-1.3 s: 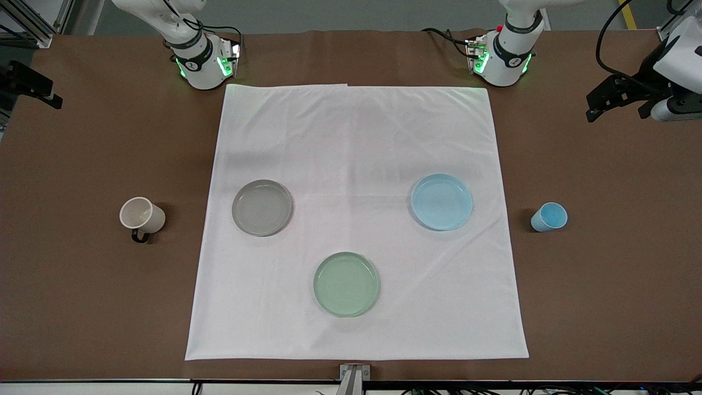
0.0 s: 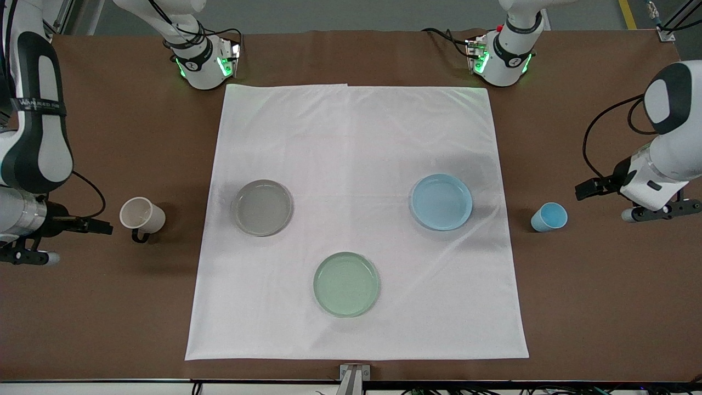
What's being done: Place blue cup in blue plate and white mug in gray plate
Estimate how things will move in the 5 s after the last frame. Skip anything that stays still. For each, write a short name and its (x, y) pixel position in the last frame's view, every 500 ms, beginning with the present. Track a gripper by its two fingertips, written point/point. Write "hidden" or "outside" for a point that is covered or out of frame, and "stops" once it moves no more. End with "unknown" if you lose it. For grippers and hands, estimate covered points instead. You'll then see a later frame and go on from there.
white mug with black handle: (143, 217) (143, 217) (143, 217) (149, 216) (185, 209) (220, 202) (241, 200) (256, 198) stops
blue cup: (550, 217) (548, 218) (546, 219) (538, 218) (496, 209) (454, 201) (443, 198) stops
robot's left gripper: (580, 196)/(617, 191) (562, 213)/(592, 209) (557, 217)/(572, 215) (557, 219)/(558, 219) (515, 204)/(516, 204) (462, 198)/(463, 197) (450, 204)/(465, 200) (511, 219)/(545, 207) (579, 198)/(623, 189) (625, 156)/(678, 151) (623, 129)/(673, 126)
robot's right gripper: (77, 227)/(110, 230) (105, 234)/(135, 238) (125, 233)/(149, 236) (135, 234)/(145, 235) (147, 233)/(153, 234) (209, 221)/(215, 223) (248, 213)/(253, 215) (249, 211)/(256, 214) (225, 213)/(251, 223) (132, 218)/(167, 223) (71, 209)/(109, 211)

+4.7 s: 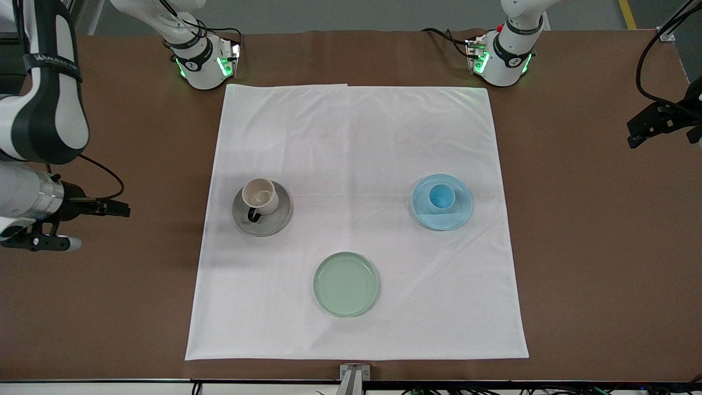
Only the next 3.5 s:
robot's left gripper: (633, 144)/(688, 139) (611, 121)/(659, 118) (586, 120)/(632, 116) (587, 121)/(633, 117) (587, 123)/(633, 120) (584, 125)/(631, 122) (589, 126)/(635, 122) (595, 127)/(642, 122)
robot's right gripper: (91, 210)/(128, 213) (65, 207)/(104, 210) (66, 190)/(105, 193) (44, 158)/(86, 160) (26, 114)/(69, 115) (22, 95)/(66, 96) (14, 94)/(61, 94) (14, 95)/(61, 94)

